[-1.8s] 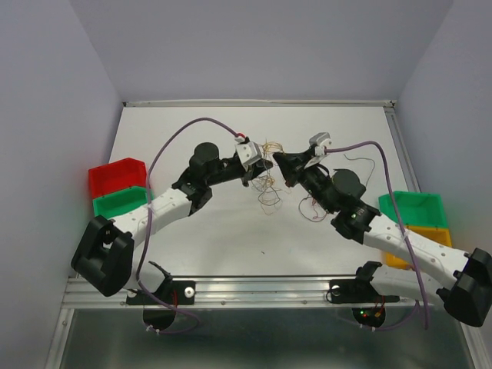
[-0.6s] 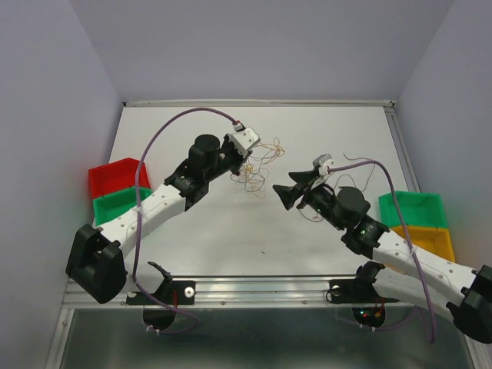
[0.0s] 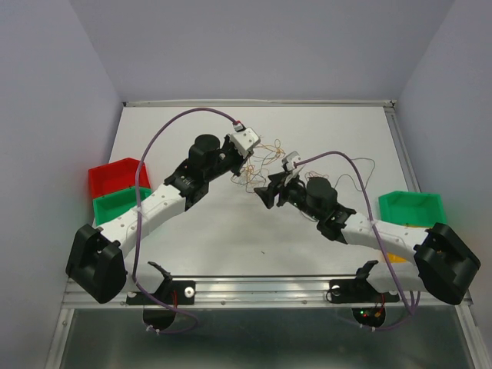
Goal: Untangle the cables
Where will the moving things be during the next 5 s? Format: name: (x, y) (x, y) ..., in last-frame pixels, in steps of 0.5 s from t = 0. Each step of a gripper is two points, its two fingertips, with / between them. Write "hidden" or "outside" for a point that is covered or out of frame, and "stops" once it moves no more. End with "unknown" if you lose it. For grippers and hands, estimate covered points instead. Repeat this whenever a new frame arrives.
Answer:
white cable: (255, 171) (257, 168) (281, 170) (323, 187) (322, 220) (306, 176) (282, 163) (257, 151) (248, 150) (251, 143) (251, 142)
yellow cable: (260, 161) (251, 155) (219, 135) (197, 135) (198, 135) (211, 141) stops
yellow cable: (258, 168) (251, 161) (223, 141) (204, 146) (202, 146) (210, 148) stops
dark brown cable: (251, 178) (250, 179) (235, 160) (201, 159) stops
thin grey cable: (251, 178) (249, 178) (233, 159) (200, 158) (195, 157) (197, 158) hidden hidden hidden hidden hidden
robot's left gripper: (253, 151)/(253, 151) (244, 145)/(244, 145) (196, 125)/(196, 125) (176, 120)/(176, 120) (180, 118)/(186, 119) (186, 115)/(210, 123) (223, 134)/(239, 156) (243, 147)/(252, 173) (245, 151)/(252, 169) (246, 153)/(251, 166) (249, 160)/(249, 160)
robot's right gripper: (253, 189)/(266, 177) (263, 174)/(263, 174) (319, 174)/(319, 174) (348, 179)/(348, 179) (307, 186)/(307, 186) (289, 173)/(289, 173) (266, 147)/(266, 147) (250, 131)/(250, 131) (244, 132)/(244, 132) stops

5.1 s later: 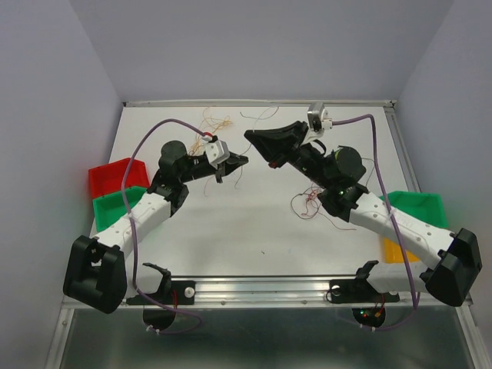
white cable: (251, 142) (246, 145) (225, 145) (175, 141) (154, 157) (132, 160) (123, 171) (107, 182) (112, 182) (120, 176) (121, 174)
robot's left gripper: (248, 159)/(248, 159) (231, 141)/(231, 141) (215, 119)/(215, 119) (169, 115)/(169, 115) (142, 131)/(142, 131) (105, 141)/(105, 141) (96, 155)/(96, 155) (77, 163)/(77, 163) (95, 166)/(95, 166) (97, 153)/(97, 153) (99, 150)/(99, 150)
robot's right gripper: (245, 131)/(245, 131) (274, 161)/(274, 161) (249, 155)/(249, 155) (227, 175)/(236, 168) (226, 173)/(235, 166) stops

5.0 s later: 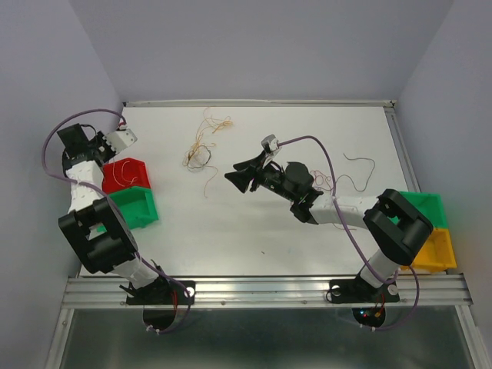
robot's left gripper: (99, 150)/(99, 150) (119, 172)/(119, 172) (126, 175)/(127, 182) (118, 155)/(122, 179) (101, 129)/(116, 152) (112, 107)/(134, 124) (202, 133)/(208, 147) (203, 148)/(206, 158) (205, 153)/(205, 153) (202, 126)/(208, 135) (205, 131)/(213, 141)
robot's right gripper: (224, 174)/(232, 166) (224, 174)/(232, 166) (224, 174)/(232, 166) (224, 174)/(232, 166) (224, 174)/(232, 166) (226, 171)/(234, 163) (241, 167)/(251, 161) (252, 165)/(263, 160) stops

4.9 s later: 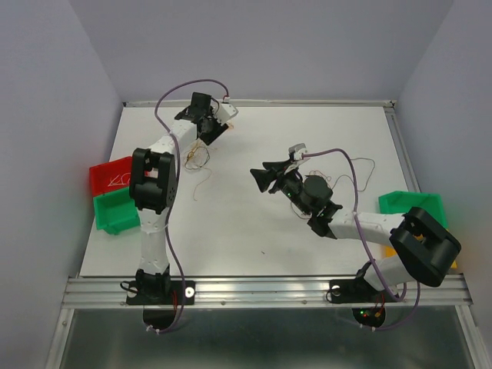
yellow cable: (209, 138) (209, 138) (238, 111) (256, 132) (181, 95) (138, 81) (190, 111) (237, 142) (246, 151) (222, 143) (198, 136)
yellow cable: (204, 152) (204, 152) (233, 127) (251, 148) (211, 126) (157, 126) (184, 146) (226, 165) (239, 171) (223, 174) (207, 178)
dark brown cable: (198, 158) (198, 158) (219, 126) (241, 158) (224, 132) (151, 147) hidden (238, 201) (250, 191) (253, 196) (256, 202)
thin grey cable: (195, 159) (195, 159) (219, 128) (241, 162) (248, 167) (254, 155) (250, 165) (246, 173) (235, 180) (218, 188) (201, 195)
robot's left gripper: (205, 129)/(213, 139) (211, 134)/(211, 134) (229, 97)/(229, 97) (258, 124)/(258, 124) (199, 67)/(199, 67) (67, 35)/(67, 35) (195, 71)/(195, 71) (246, 114)/(246, 114) (245, 124)/(245, 124) (104, 84)/(104, 84) (157, 86)/(157, 86)
robot's right gripper: (251, 168)/(262, 162) (251, 167)/(263, 162) (251, 169)/(265, 161) (242, 179)/(256, 168) (251, 174)/(253, 173) (267, 158)/(267, 158) (244, 177)/(258, 163) (242, 190)/(254, 174) (239, 180)/(240, 178) (250, 180)/(250, 180) (240, 189)/(250, 174)

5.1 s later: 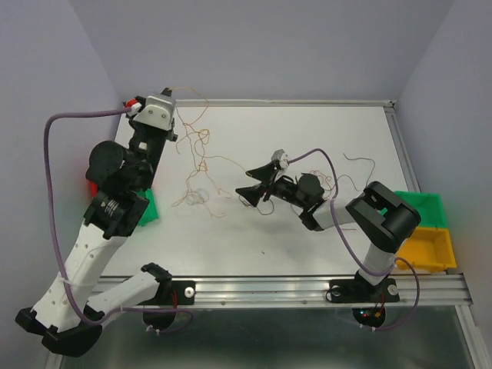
yellow cable: (194, 135) (205, 136) (216, 139) (230, 167) (229, 177) (228, 183) (226, 184) (225, 165) (220, 130) (186, 107) (144, 114)
yellow cable: (204, 178) (198, 178) (205, 179) (218, 194) (219, 198) (224, 200) (228, 200) (234, 194) (238, 189) (234, 194) (227, 198)
thin grey cable: (198, 197) (198, 197) (197, 197) (197, 196) (197, 196) (197, 196) (197, 196) (198, 197) (202, 194) (207, 190) (212, 194)
robot's left gripper: (171, 89)/(171, 89) (198, 95)/(198, 95) (205, 93)/(205, 93) (236, 125)/(236, 125) (239, 139)/(239, 139) (239, 142)/(239, 142) (242, 152)/(242, 152) (243, 103)/(243, 103) (202, 68)/(202, 68) (113, 24)/(113, 24) (145, 39)/(145, 39)
robot's right gripper: (235, 189)/(244, 173) (214, 183)/(220, 165) (214, 183)/(221, 166) (226, 183)/(234, 164) (233, 172)/(246, 155) (238, 171)/(251, 154) (254, 152)/(264, 147) (250, 147)/(252, 146) (250, 143)/(250, 143) (268, 155)/(270, 155) (262, 162)/(271, 160)

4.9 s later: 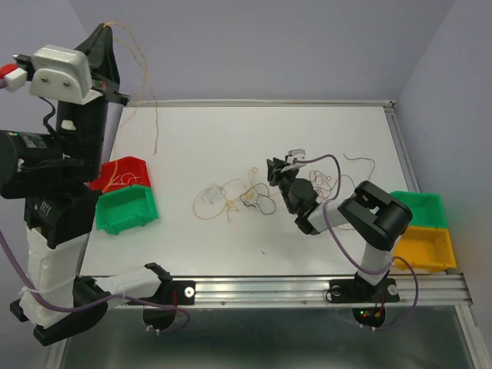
yellow cable: (132, 100) (177, 153) (188, 206) (175, 213) (144, 197) (129, 196) (163, 218) (158, 204) (153, 199) (149, 197) (146, 199)
robot's left gripper: (117, 22)/(117, 22) (187, 108)/(187, 108) (177, 152)/(177, 152) (171, 147)/(171, 147) (126, 134)/(126, 134) (98, 144)/(98, 144) (120, 188)/(120, 188) (122, 212)/(122, 212) (114, 202)/(122, 212) (130, 182)/(140, 197) (160, 171)/(172, 189)
robot's right gripper: (268, 159)/(273, 157) (249, 174)/(262, 165) (240, 187)/(251, 174) (232, 190)/(241, 176) (231, 191)/(240, 177) (231, 190)/(240, 176) (231, 191)/(240, 177) (231, 191)/(240, 177) (226, 188)/(234, 173) (226, 186)/(234, 172) (256, 167)/(270, 159)

